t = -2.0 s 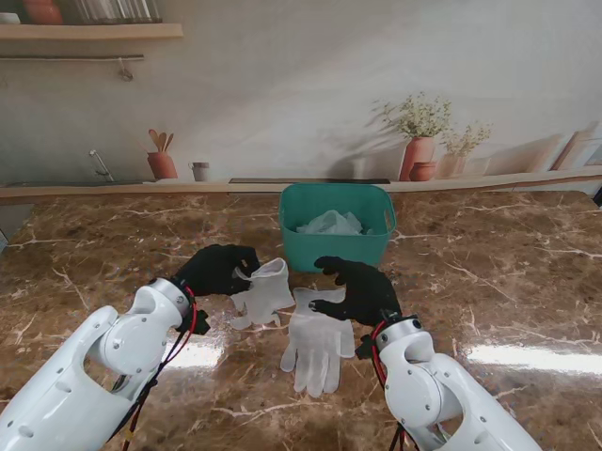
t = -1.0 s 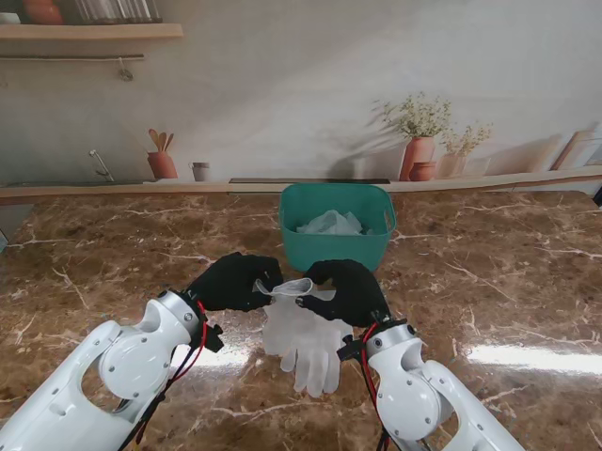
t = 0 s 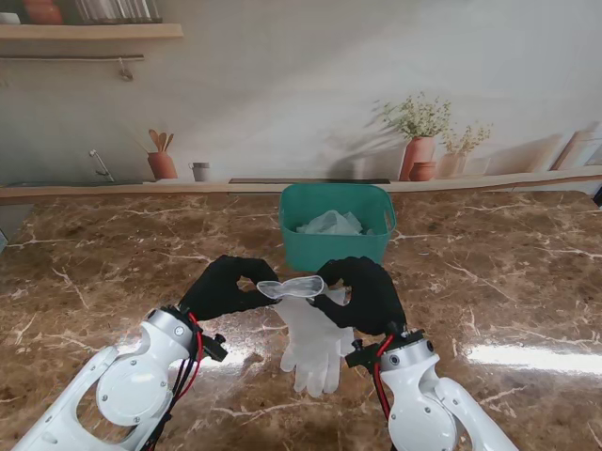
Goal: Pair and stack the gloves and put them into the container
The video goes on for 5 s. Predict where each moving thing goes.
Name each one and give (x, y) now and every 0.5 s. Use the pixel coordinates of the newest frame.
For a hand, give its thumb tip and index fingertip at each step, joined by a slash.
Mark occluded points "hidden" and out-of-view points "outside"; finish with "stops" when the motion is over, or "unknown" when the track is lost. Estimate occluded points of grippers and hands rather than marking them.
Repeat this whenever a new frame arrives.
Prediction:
translucent white glove: (304, 319) (307, 346) (314, 358) (315, 352) (314, 341) (314, 338) stops
left robot hand: (279, 300)/(278, 284) (286, 328)/(285, 315) (290, 335)/(288, 324) (293, 321)/(292, 308) (296, 303)/(294, 288) (298, 296)/(296, 281) (292, 294)/(289, 276) (279, 293)/(277, 271) (269, 291)/(266, 269) (261, 288)/(258, 269) (260, 288)/(257, 268)
right robot hand: (309, 299)/(317, 278) (325, 321)/(331, 301) (325, 326)/(332, 307) (322, 314)/(329, 297) (324, 300)/(330, 283) (327, 297)/(333, 278) (327, 298)/(333, 277) (326, 299)/(330, 275) (319, 302)/(322, 274) (319, 308)/(317, 274) (319, 300)/(317, 279)

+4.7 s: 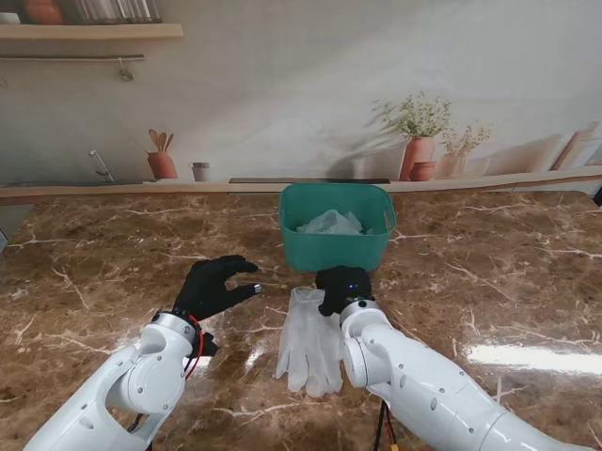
translucent white glove: (314, 339) (314, 331) (313, 331) (308, 350) (307, 353) (307, 353) (307, 354) (308, 355) (312, 348) (315, 325) (318, 331)
translucent white glove: (318, 339) (317, 332) (316, 331) (310, 350) (309, 353) (309, 353) (310, 354) (310, 355) (314, 349) (317, 326) (320, 331)
left robot hand: (261, 288)/(258, 269) (260, 288)/(257, 268) (260, 288)/(256, 268) (260, 288)/(256, 268) (260, 288)/(256, 268) (253, 284)/(250, 265) (248, 283)/(245, 264) (249, 285)/(245, 266) stops
right robot hand: (320, 309)/(317, 284) (318, 295)/(317, 276) (318, 297)/(317, 281) (324, 345)/(317, 332) (309, 365)/(315, 351) (315, 346)/(290, 329) (315, 354)/(262, 333) (318, 350)/(274, 334) (318, 337)/(292, 328) (317, 309)/(306, 300) (328, 336)/(319, 321)

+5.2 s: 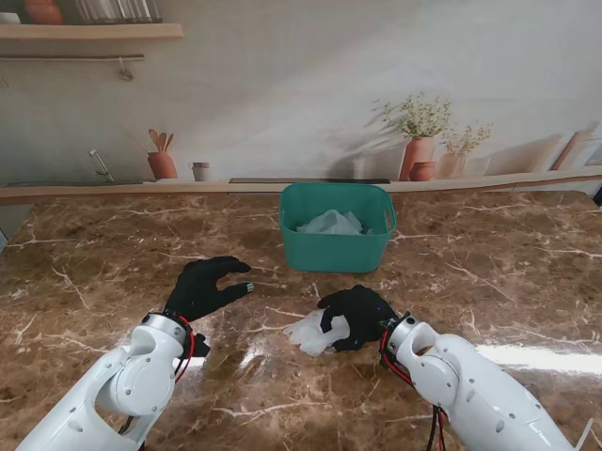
translucent white glove: (319, 333) (317, 336) (317, 338) (320, 333) (321, 298) (321, 231) (327, 210) (334, 203) (338, 214) (340, 221) (340, 222)
translucent white glove: (321, 334) (319, 337) (319, 339) (322, 334) (323, 299) (323, 232) (329, 212) (335, 205) (339, 216) (341, 223) (340, 224)
right robot hand: (332, 347)/(325, 330) (332, 348)/(317, 332) (331, 348)/(312, 334) (330, 338)/(315, 330) (330, 301)/(318, 296) (331, 234)/(321, 230) (335, 209)/(324, 206) (341, 199)/(330, 196) (339, 206)/(330, 190) (340, 210)/(333, 183) (348, 227)/(346, 194)

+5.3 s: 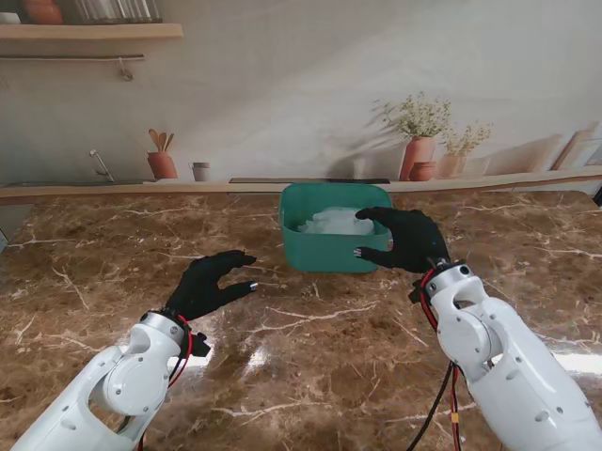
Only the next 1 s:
right robot hand: (356, 252)/(356, 215) (364, 280)/(366, 241) (367, 284)/(368, 245)

